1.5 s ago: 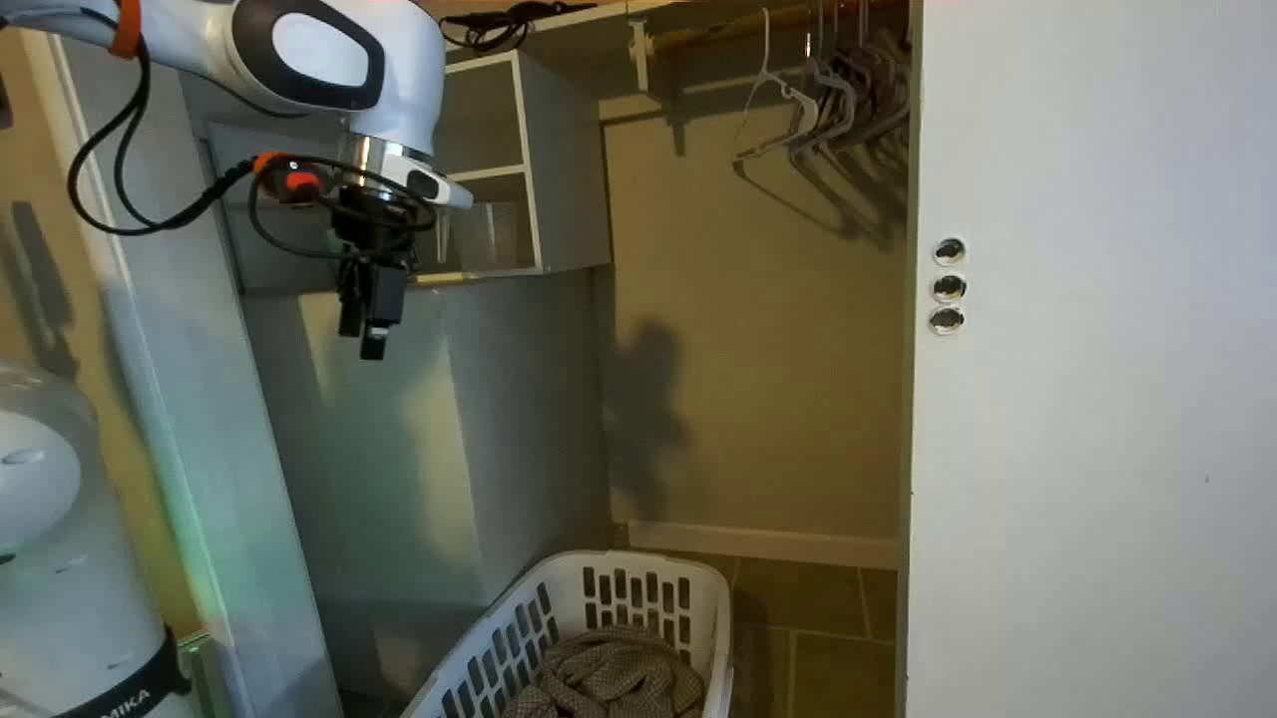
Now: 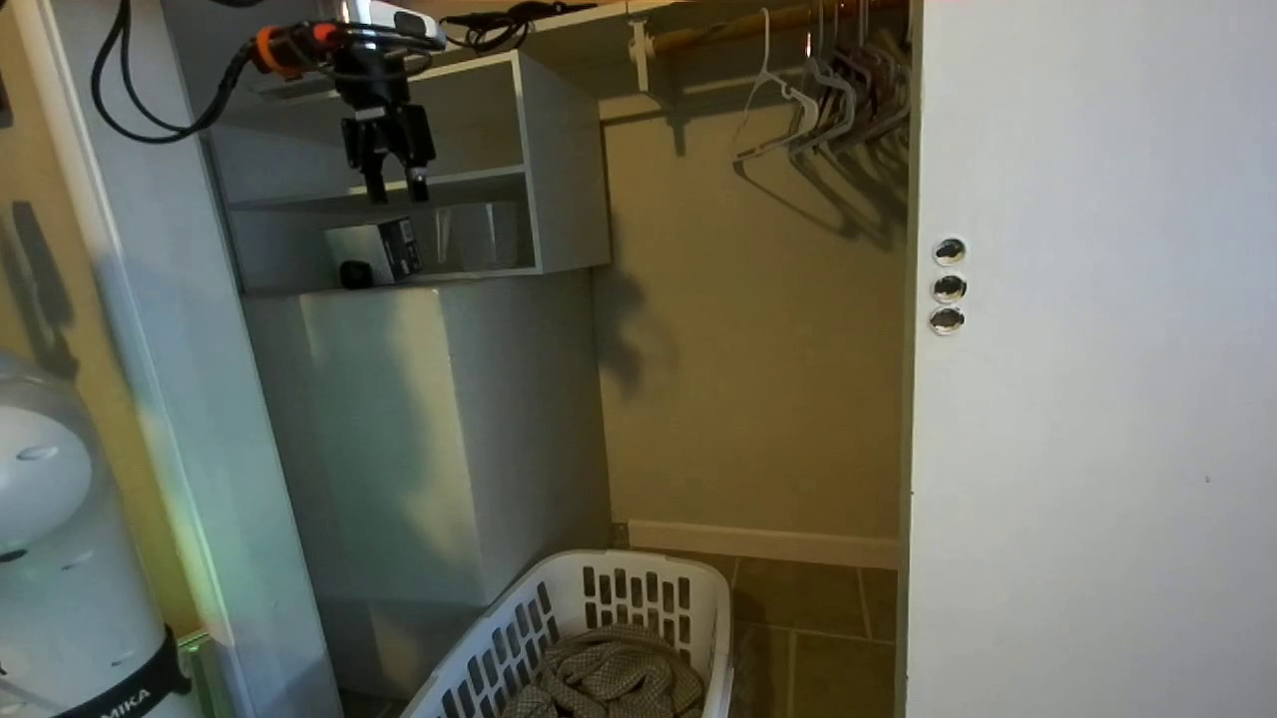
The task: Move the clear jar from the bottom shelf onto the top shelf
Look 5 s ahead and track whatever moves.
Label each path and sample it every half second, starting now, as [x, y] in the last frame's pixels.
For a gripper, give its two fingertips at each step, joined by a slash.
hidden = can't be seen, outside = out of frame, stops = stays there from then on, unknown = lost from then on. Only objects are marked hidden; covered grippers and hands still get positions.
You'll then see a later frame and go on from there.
gripper: [421, 200]/[384, 203] [424, 181]/[379, 186] [425, 181]/[379, 186] [433, 172]/[387, 179] [443, 187]/[398, 189] [444, 190]/[399, 192] [430, 206]/[389, 205] [441, 221]/[407, 219] [452, 223]/[426, 221] [453, 224]/[436, 223] [453, 225]/[440, 225]

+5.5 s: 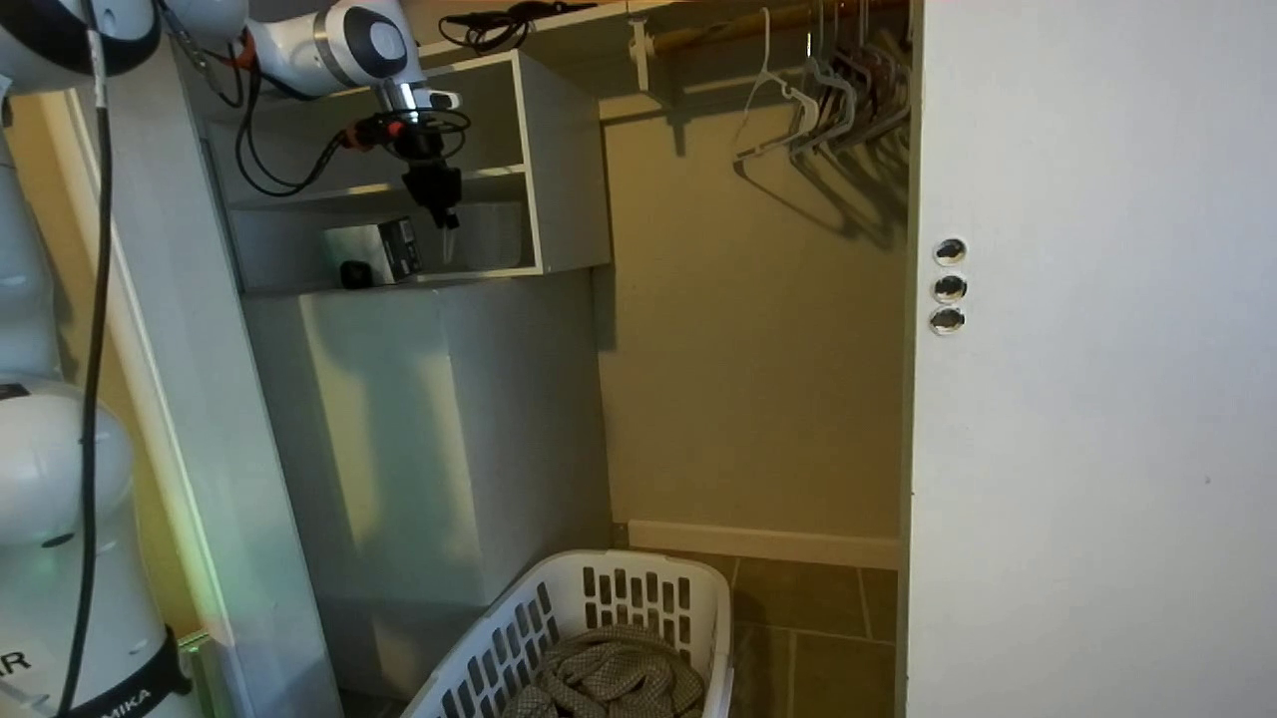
clear plastic jar: [481, 235] [480, 235] [469, 227] [452, 223] [435, 219] [424, 191] [428, 158] [444, 133] [455, 128] stops
gripper: [455, 227]/[446, 227] [453, 225]/[444, 225] [440, 215]/[430, 216] [412, 211]/[402, 214] [398, 199]/[389, 202] [383, 174]/[373, 177] [386, 143]/[376, 146] [405, 121]/[395, 124] [422, 116]/[411, 119] [427, 109]/[415, 113] [429, 105]/[417, 109]

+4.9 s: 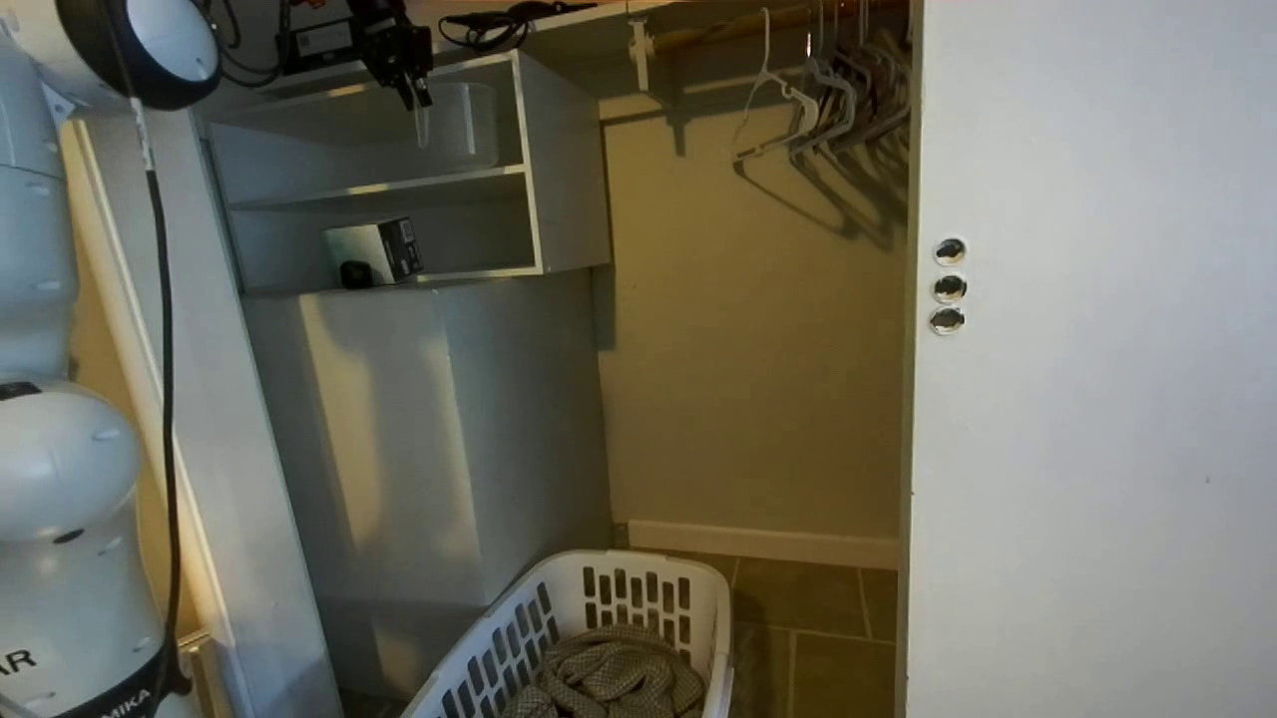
gripper: [429, 105]/[417, 109] [433, 99]/[422, 103] [436, 98]/[425, 102] [434, 99]/[423, 103] [445, 95]/[435, 99] [466, 118]/[456, 121] [466, 116]/[456, 118] [464, 116]/[454, 118] [467, 108]/[445, 114] [467, 73]/[434, 83] [453, 46]/[418, 56]

